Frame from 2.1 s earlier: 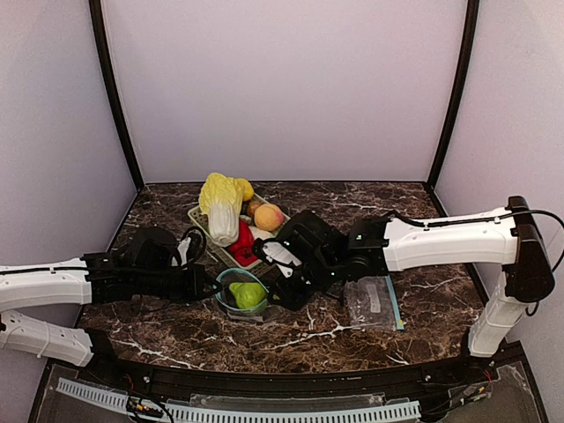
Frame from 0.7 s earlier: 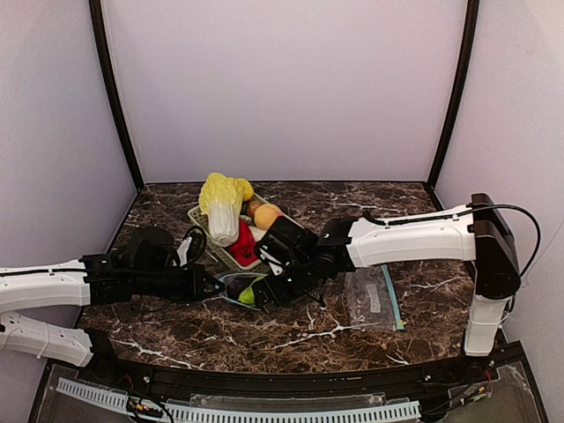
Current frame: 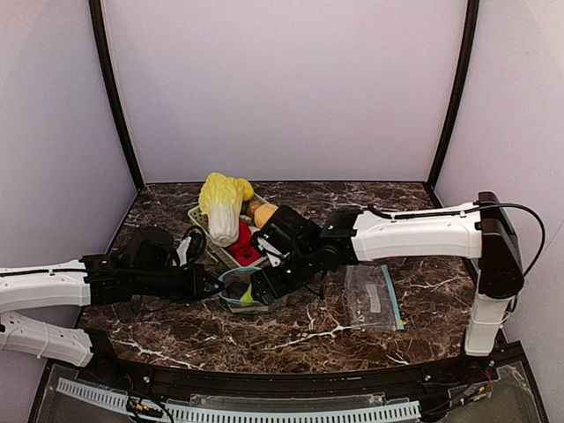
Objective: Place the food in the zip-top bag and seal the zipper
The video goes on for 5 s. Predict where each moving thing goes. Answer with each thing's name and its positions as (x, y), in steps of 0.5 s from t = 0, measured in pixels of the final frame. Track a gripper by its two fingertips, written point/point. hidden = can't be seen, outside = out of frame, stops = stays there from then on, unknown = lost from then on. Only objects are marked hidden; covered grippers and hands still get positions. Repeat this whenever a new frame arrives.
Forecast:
green pear-shaped fruit: (255, 293) (256, 290) (261, 287) (266, 288) (274, 296) (275, 295) (270, 290) (267, 274) (268, 237) (264, 238) (266, 241)
clear zip-top bag with blue zipper: (249, 291) (251, 287) (250, 288) (253, 290) (266, 294) (266, 297) (260, 298) (254, 297) (248, 296) stops
dark purple eggplant: (245, 292) (246, 290) (245, 293) (249, 295) (259, 297) (259, 301) (252, 302) (247, 300) (243, 298) stops
robot's left gripper: (223, 287)/(223, 286) (225, 287)/(226, 286) (225, 287)/(226, 287) (228, 285)/(228, 285) (247, 286)/(248, 286) (246, 287)/(246, 287) (245, 287)/(246, 287) (227, 282)/(227, 282) (219, 285)/(220, 285) (216, 289)/(217, 289) (214, 287)/(214, 287)
robot's right gripper: (255, 295)/(281, 281) (244, 284)/(275, 272) (251, 276)/(280, 268) (250, 277)/(279, 263) (262, 291)/(269, 275) (269, 297)/(276, 278) (271, 308)/(280, 278) (271, 289)/(280, 266) (266, 243)/(282, 230) (259, 239)/(282, 224) (294, 262)/(308, 245)

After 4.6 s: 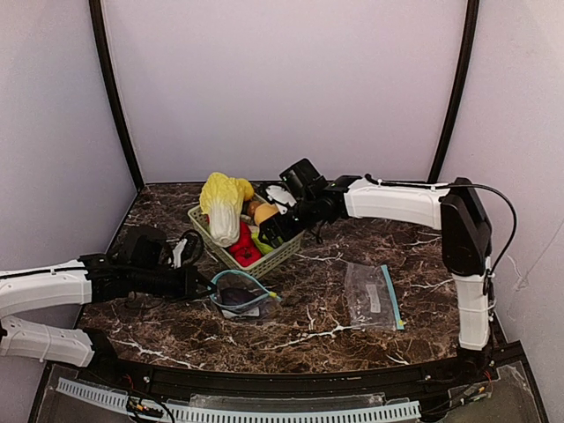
clear zip-top bag with blue zipper: (245, 296) (244, 296) (243, 295) (243, 295) (241, 295) (243, 298) (247, 303) (249, 305) (249, 305) (250, 307) (254, 310)
dark purple eggplant: (241, 298) (239, 298) (239, 298) (239, 298) (239, 298) (241, 301) (244, 306) (247, 310) (248, 310) (249, 312) (256, 315)
robot's left gripper: (216, 289)/(216, 289) (214, 288)/(214, 287) (214, 288)/(214, 288) (214, 288)/(214, 288) (200, 251)/(219, 253) (252, 259)/(259, 281) (269, 281)/(271, 294) (275, 282)/(276, 292) (278, 285)/(279, 291) (279, 291)/(279, 293) (280, 289)/(281, 291)
robot's right gripper: (261, 240)/(285, 224) (294, 273)/(307, 256) (283, 310)/(291, 297) (276, 296)/(278, 292) (275, 294)/(275, 294) (276, 295)/(276, 295) (278, 295)/(278, 294) (279, 296)/(279, 295) (281, 294)/(281, 294) (284, 296)/(284, 295) (288, 293)/(288, 293)

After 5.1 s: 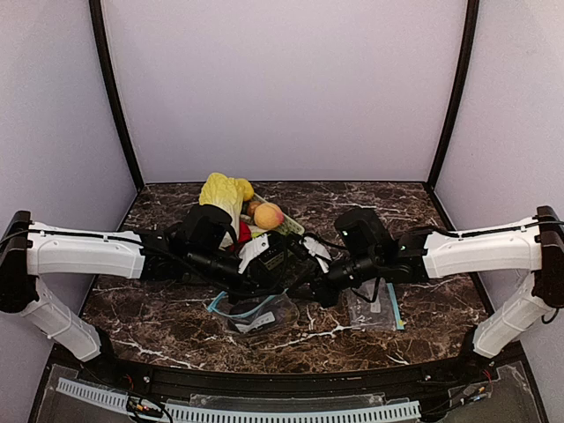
clear zip-top bag with blue zipper: (255, 310) (263, 312) (277, 309) (287, 301) (288, 305) (287, 316) (284, 331) (284, 333) (284, 330) (286, 331) (289, 332)
dark purple eggplant: (257, 315) (267, 317) (279, 315) (288, 309) (286, 312) (285, 322) (285, 336) stops
robot's left gripper: (281, 288)/(281, 290) (278, 288)/(279, 290) (272, 294)/(272, 296) (269, 297)/(269, 299) (267, 294)/(268, 296) (271, 311)/(272, 313) (274, 313)/(274, 314) (276, 308)/(276, 309) (277, 304)/(277, 305) stops
robot's right gripper: (289, 292)/(289, 292) (299, 286)/(299, 286) (313, 278)/(313, 278) (325, 268)/(325, 268) (327, 268)/(328, 268) (300, 278)/(311, 258) (283, 319)/(286, 294) (277, 327)/(279, 309) (275, 328)/(278, 311) (271, 317)/(271, 315) (272, 315)/(272, 314)

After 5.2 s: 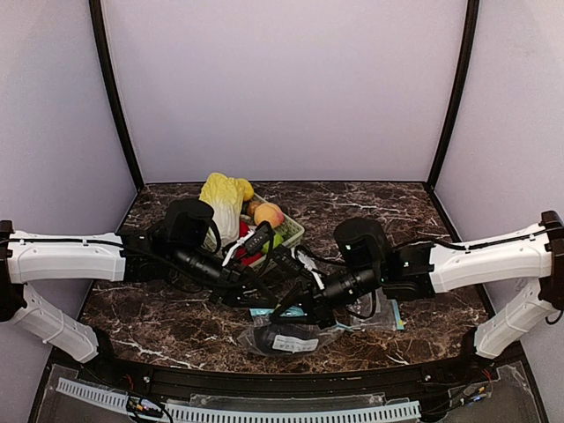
clear zip-top bag with blue zipper: (290, 332) (290, 330) (289, 331) (285, 335) (286, 333) (294, 332) (320, 306) (353, 271) (385, 236) (394, 229) (377, 236)
dark purple eggplant: (285, 339) (286, 337) (284, 338) (278, 344) (280, 341) (287, 340) (316, 312) (352, 276) (387, 239) (396, 230) (381, 232)
robot's left gripper: (275, 303)/(274, 304) (273, 302)/(272, 303) (273, 302)/(273, 303) (267, 307)/(267, 307) (267, 308)/(266, 308) (263, 310)/(263, 311) (258, 310)/(258, 311) (238, 272)/(247, 287) (223, 259)/(241, 265) (208, 262)/(226, 266) (200, 266)/(219, 268)
robot's right gripper: (273, 318)/(273, 316) (274, 319)/(274, 317) (274, 320)/(274, 317) (286, 334)/(285, 324) (275, 326)/(274, 322) (279, 322)/(279, 322) (288, 318)/(288, 318) (320, 272)/(321, 272) (381, 209)/(381, 209) (366, 207)/(386, 200) (375, 199)/(402, 195)

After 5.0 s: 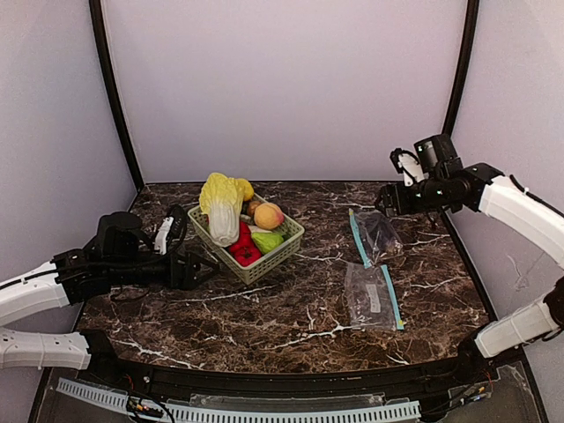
clear zip-top bag with blue zipper: (373, 297) (373, 297) (373, 297) (373, 297) (368, 270) (324, 282) (303, 297) (291, 286) (277, 261) stops
robot's left gripper: (200, 266)/(219, 269) (201, 267)/(220, 269) (202, 270)/(220, 271) (203, 271)/(222, 271) (213, 266)/(228, 270) (274, 231)/(281, 247) (293, 255)/(296, 264) (288, 264)/(288, 264) (259, 225)/(259, 225) (251, 224)/(251, 224) (250, 224)/(250, 224)
robot's right gripper: (376, 205)/(402, 201) (387, 272)/(402, 271) (385, 280)/(394, 281) (388, 280)/(390, 280) (381, 246)/(381, 246) (335, 252)/(335, 252) (309, 270)/(309, 270) (305, 264)/(311, 252) (333, 256)/(339, 246) (335, 244)/(337, 241) (335, 240)/(336, 239)

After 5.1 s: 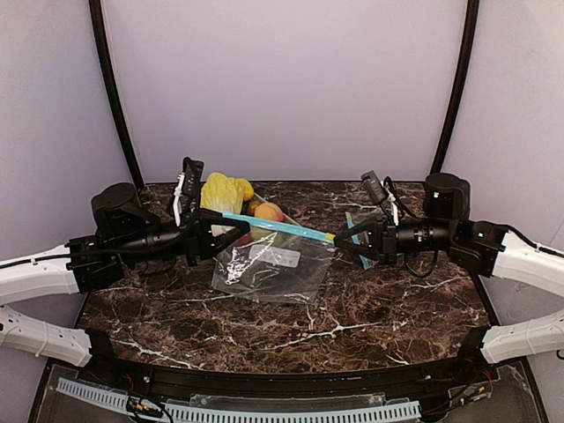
clear zip-top bag with blue zipper: (272, 259) (269, 271) (260, 286) (257, 297) (259, 303) (267, 290) (266, 294) (266, 298) (266, 296) (280, 287) (298, 277)
robot's left gripper: (247, 224)/(249, 227) (227, 187)/(244, 210) (302, 256)/(306, 273) (306, 258)/(308, 266) (306, 261)/(306, 262) (304, 263)/(307, 273) (296, 250)/(300, 265) (304, 260)/(305, 269) (304, 265)/(304, 267) (294, 268)/(295, 270) (270, 271)/(270, 273)
robot's right gripper: (335, 240)/(335, 240) (325, 255)/(325, 255) (309, 265)/(309, 265) (308, 267)/(308, 267) (309, 267)/(309, 267) (309, 263)/(309, 263) (309, 266)/(309, 266) (310, 267)/(309, 267) (310, 266)/(310, 265) (330, 255)/(330, 255) (347, 233)/(347, 233)

